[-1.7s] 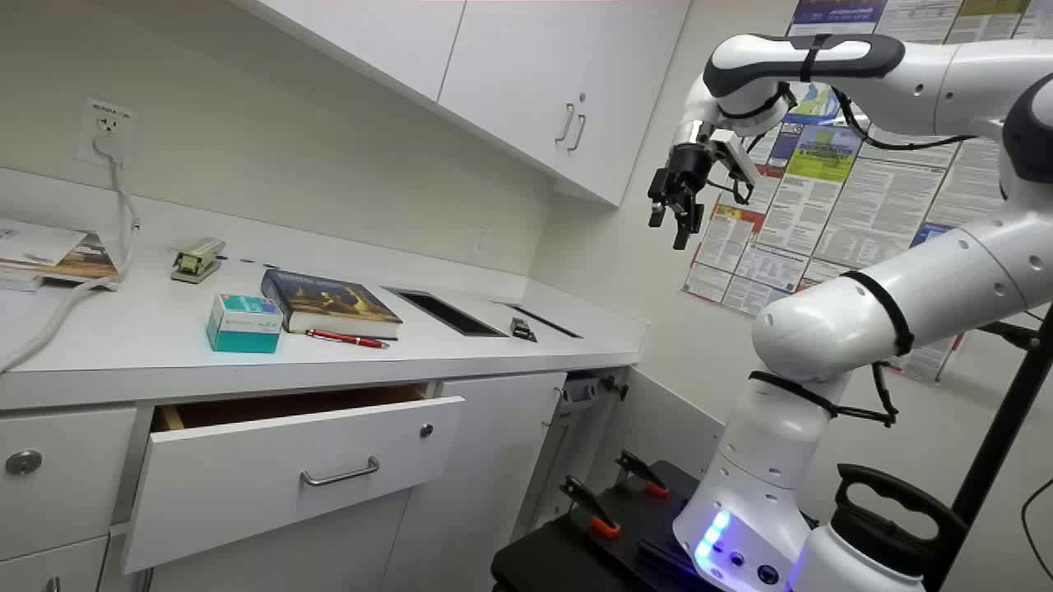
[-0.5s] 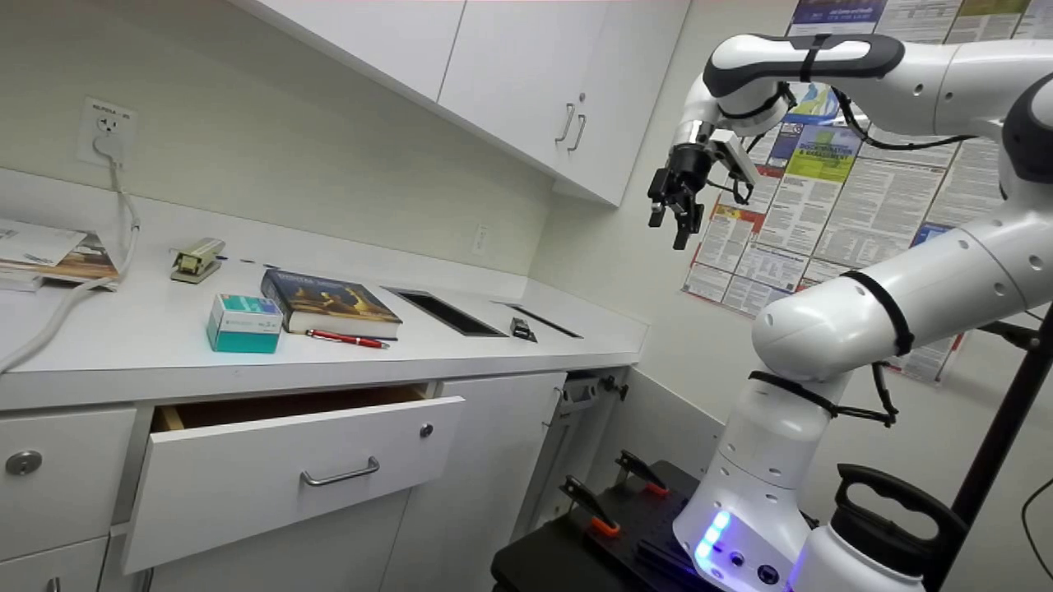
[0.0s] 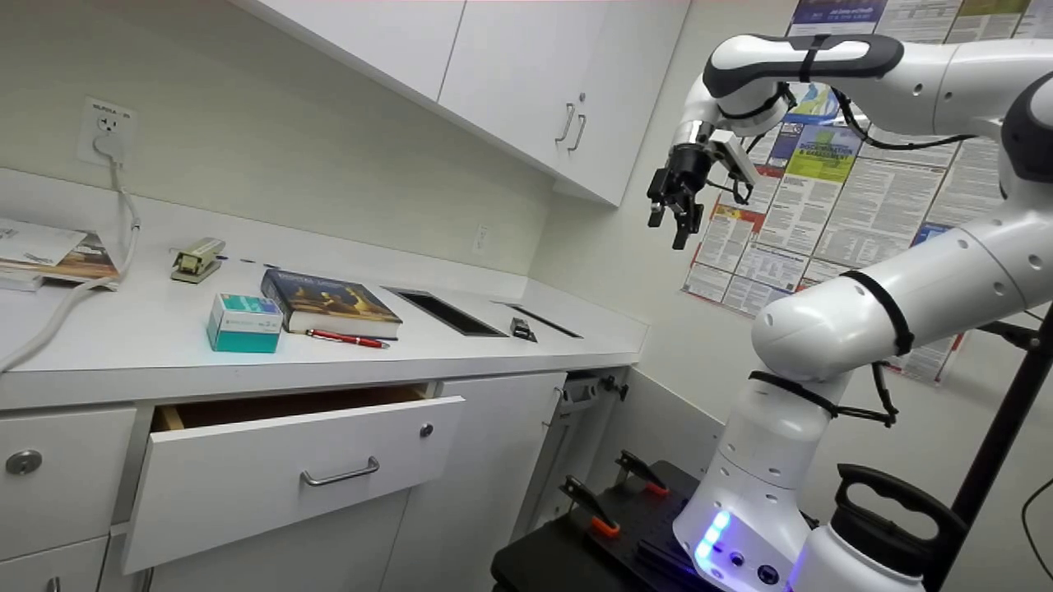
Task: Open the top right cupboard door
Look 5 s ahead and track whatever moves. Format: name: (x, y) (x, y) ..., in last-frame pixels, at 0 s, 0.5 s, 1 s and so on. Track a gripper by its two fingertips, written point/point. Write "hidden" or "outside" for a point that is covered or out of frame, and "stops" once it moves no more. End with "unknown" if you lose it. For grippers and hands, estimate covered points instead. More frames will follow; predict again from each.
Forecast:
gripper: (674, 248)/(653, 227) (671, 215)/(655, 195) (673, 196)/(662, 180) (649, 171)/(635, 155) (627, 143)/(609, 131) (625, 144)/(606, 132) (613, 138)/(594, 124) (609, 128)/(590, 116) (607, 129)/(589, 117) (603, 135)/(584, 124) (597, 141)/(578, 131)

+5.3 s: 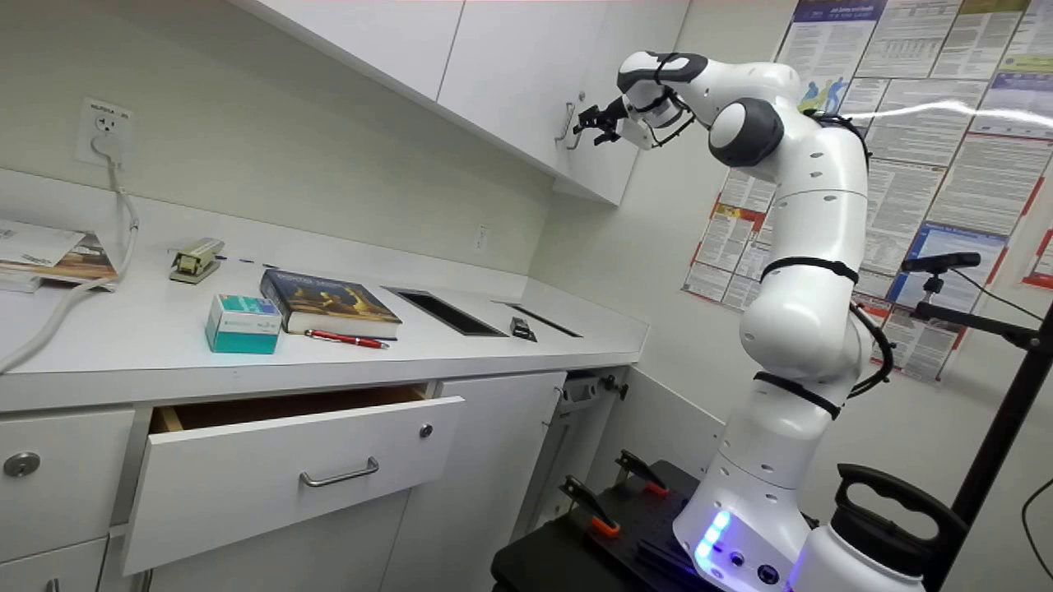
white cupboard door: (625, 84) (625, 84) (625, 84) (625, 84) (627, 84) (632, 84) (637, 84) (647, 85) (651, 86) (667, 88) (676, 91)
gripper: (595, 142)/(575, 132) (589, 146)/(570, 136) (581, 144)/(573, 140) (576, 141)/(574, 140) (584, 143)/(582, 142) (601, 148)/(599, 147) (609, 150)/(608, 149) (621, 153)/(620, 152) (624, 153)/(623, 152) (656, 163)/(656, 162) (674, 170)/(674, 169)

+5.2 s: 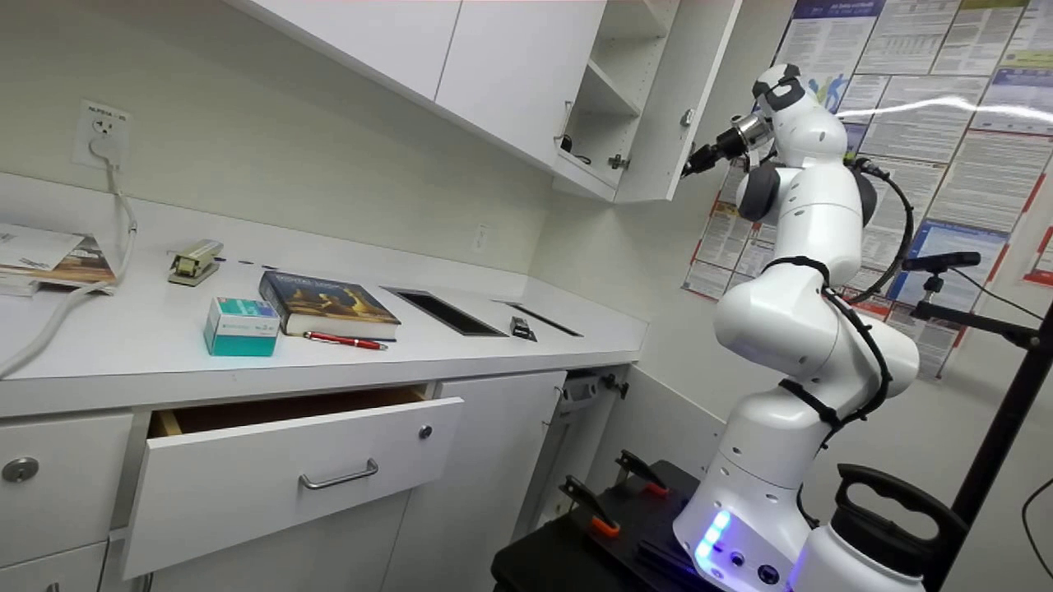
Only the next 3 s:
gripper: (680, 176)/(678, 174) (701, 194)/(696, 189) (725, 194)/(717, 190) (734, 167)/(724, 164) (744, 141)/(733, 138) (717, 113)/(711, 109) (673, 112)/(670, 108)

